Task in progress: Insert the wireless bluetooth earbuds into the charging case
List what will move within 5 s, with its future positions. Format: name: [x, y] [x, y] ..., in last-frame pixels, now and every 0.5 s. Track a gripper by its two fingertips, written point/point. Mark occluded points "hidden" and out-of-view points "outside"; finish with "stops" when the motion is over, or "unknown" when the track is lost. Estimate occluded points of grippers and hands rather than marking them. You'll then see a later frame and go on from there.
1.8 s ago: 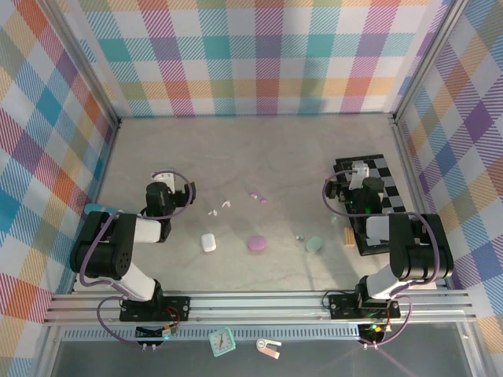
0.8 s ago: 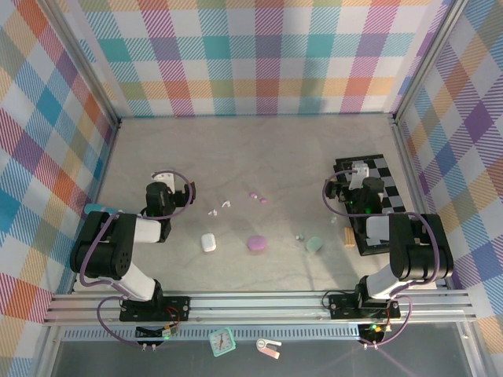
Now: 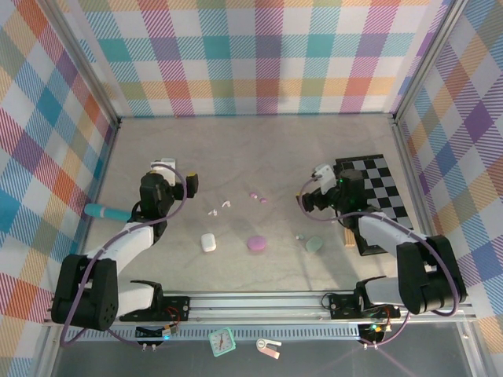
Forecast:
purple charging case: [256, 243] [256, 243] [256, 243] [256, 243] [256, 243] [259, 234] [270, 210] [270, 200] [268, 202] stops
robot's left gripper: [164, 172]/[192, 174] [175, 169]/[202, 176] [178, 170]/[204, 178] [177, 170]/[203, 178] [177, 170]/[203, 178] [178, 170]/[204, 178] [228, 181]/[244, 201] [256, 192]/[262, 217] [265, 201]/[266, 217] [267, 202]/[267, 213] [267, 203]/[267, 212]
robot's right gripper: [298, 193]/[319, 178] [262, 243]/[266, 216] [261, 254]/[261, 235] [258, 249]/[257, 234] [260, 250]/[259, 236] [260, 247]/[259, 237] [274, 217]/[276, 207] [275, 207]/[276, 197] [273, 210]/[274, 201] [273, 210]/[274, 201] [272, 210]/[274, 194]

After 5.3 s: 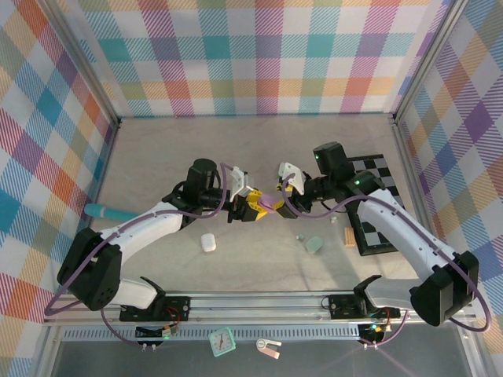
purple charging case: [266, 203] [268, 201] [261, 188] [246, 170] [242, 168] [243, 170] stops
robot's left gripper: [266, 203]/[267, 211] [267, 203]/[267, 211] [255, 190]/[257, 197] [242, 171]/[245, 179] [239, 172]/[243, 180] [240, 175]/[243, 183] stops
robot's right gripper: [274, 207]/[278, 189] [278, 193]/[290, 166] [294, 165]/[315, 151] [285, 177]/[302, 183] [255, 185]/[266, 187] [246, 187]/[255, 188] [244, 193]/[252, 194] [244, 197]/[251, 197] [246, 200]/[253, 197] [249, 196]/[255, 192] [249, 200]/[254, 196]

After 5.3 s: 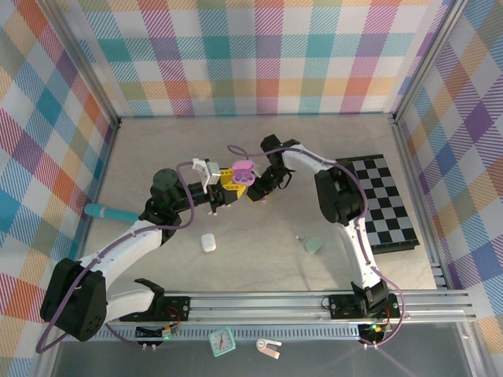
robot's left gripper: [240, 176]/[244, 185] [240, 177]/[244, 185] [240, 178]/[244, 186] [241, 178]/[244, 186] [241, 178]/[244, 186] [241, 178]/[244, 186] [241, 178]/[244, 186] [241, 178]/[245, 186] [242, 179]/[245, 187] [243, 180]/[247, 188] [247, 184]/[252, 191]
robot's right gripper: [249, 201]/[254, 197] [250, 199]/[253, 197] [264, 193]/[268, 192] [286, 198]/[293, 199] [285, 191]/[295, 191] [282, 194]/[291, 194] [283, 196]/[290, 196] [284, 198]/[289, 198] [285, 199]/[289, 199] [296, 201]/[300, 202] [299, 200]/[303, 201]

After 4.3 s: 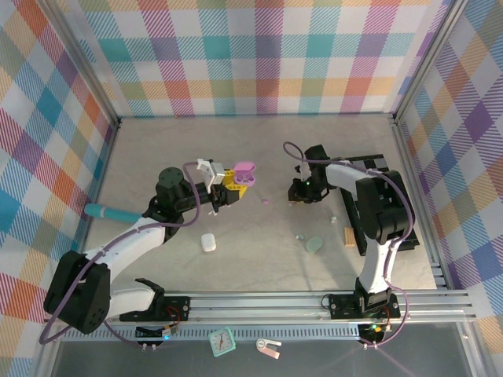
purple charging case: [244, 174] [249, 176] [253, 178] [257, 180] [258, 181] [259, 182] [259, 182] [252, 178] [230, 168] [211, 158] [210, 156]
first purple earbud: [292, 203] [285, 198] [279, 193] [273, 188] hidden hidden hidden hidden [228, 172] [209, 162] [207, 161]
robot's left gripper: [242, 178]/[245, 186] [246, 183]/[250, 190] [250, 182]/[254, 189] [254, 184]/[259, 190] [256, 185]/[261, 192] [257, 185]/[261, 192] [257, 185]/[261, 192] [251, 180]/[256, 186] [228, 169]/[234, 175] [208, 163]/[215, 167] [207, 162]/[214, 166]
robot's right gripper: [291, 200]/[295, 201] [299, 201]/[303, 202] [292, 194]/[296, 196] [274, 184]/[278, 185] [259, 178]/[264, 179] [256, 182]/[261, 182] [253, 183]/[261, 184] [262, 179]/[274, 180] [275, 187]/[287, 187] [266, 201]/[275, 199] [258, 209]/[264, 208]

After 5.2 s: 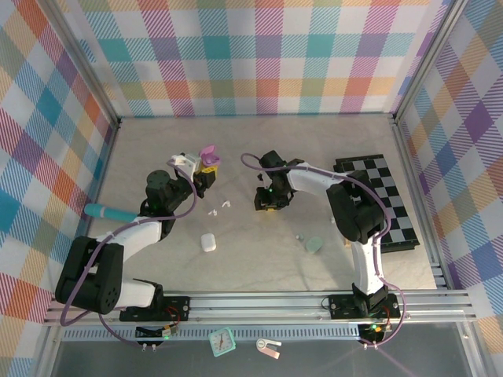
purple charging case: [210, 156] [210, 156] [210, 156] [210, 156] [211, 156] [211, 156] [215, 159] [234, 172] [246, 177] stops
first purple earbud: [207, 161] [207, 161] [207, 161] [208, 161] [208, 161] [208, 161] [213, 164] [231, 176] [243, 181] stops
second purple earbud: hidden hidden hidden hidden [265, 197] [264, 197] [267, 195] [270, 181] [260, 178] hidden [255, 181]
robot's left gripper: [207, 161]/[214, 166] [207, 161]/[214, 165] [207, 161]/[214, 165] [207, 161]/[215, 166] [208, 161]/[215, 166] [208, 161]/[215, 166] [212, 163]/[219, 168] [232, 177]/[237, 184] [243, 181]/[248, 188] stops
robot's right gripper: [258, 210]/[265, 210] [261, 202]/[268, 202] [261, 196]/[270, 196] [265, 195]/[274, 199] [265, 193]/[270, 196] [264, 193]/[268, 196] [269, 192]/[272, 194] [271, 176]/[275, 177] [258, 174]/[262, 173] stops

